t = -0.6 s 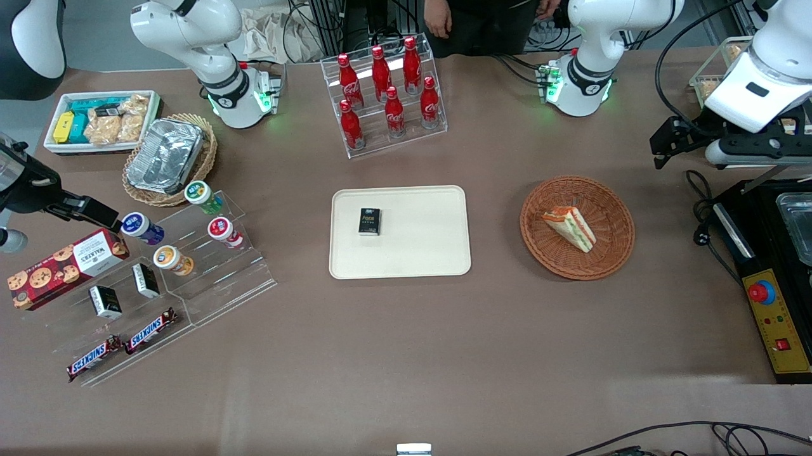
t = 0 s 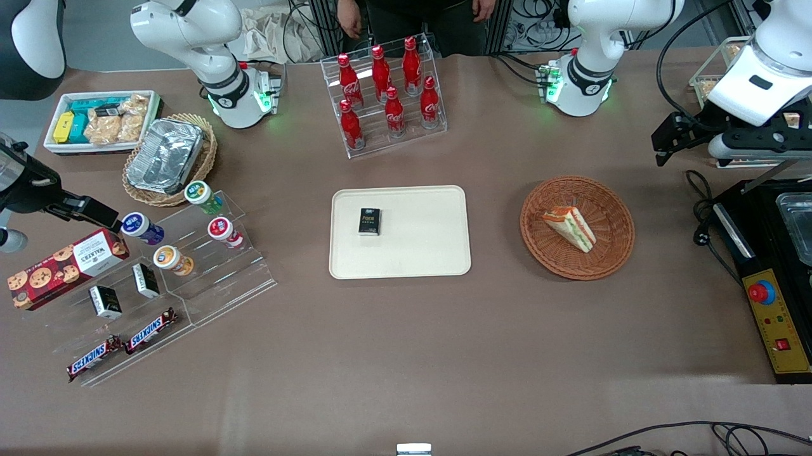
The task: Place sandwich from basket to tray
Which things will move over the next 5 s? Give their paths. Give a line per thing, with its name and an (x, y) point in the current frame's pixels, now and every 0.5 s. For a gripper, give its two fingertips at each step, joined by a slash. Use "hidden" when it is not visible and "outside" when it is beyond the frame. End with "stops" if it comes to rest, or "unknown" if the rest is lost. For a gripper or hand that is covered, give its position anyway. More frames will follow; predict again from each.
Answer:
wrapped triangular sandwich: (571, 227) (571, 227) (571, 227) (571, 227) (571, 227) (571, 227) (571, 227) (571, 227) (588, 218) (600, 209) (567, 197)
gripper: (659, 162)/(715, 163) (656, 162)/(711, 160) (645, 169)/(689, 150) (609, 174)/(644, 148) (585, 207)/(611, 183) (574, 223)/(596, 199) (563, 235)/(582, 211) (555, 234)/(569, 217) (562, 235)/(569, 226) (594, 200)/(600, 194) (577, 180)/(586, 177)

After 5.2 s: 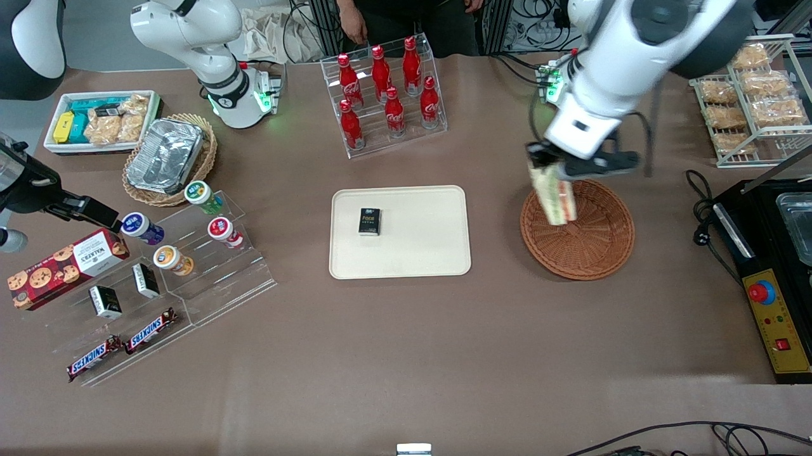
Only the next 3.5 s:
wrapped triangular sandwich: (553, 193) (508, 205) (464, 217) (452, 222) stops
gripper: (543, 172)/(552, 171) (481, 176)/(490, 177) (455, 197)/(462, 198) (443, 208)/(450, 209) (442, 210)/(451, 211) (434, 221)/(467, 222) (479, 218)/(523, 217) (557, 208)/(605, 207)

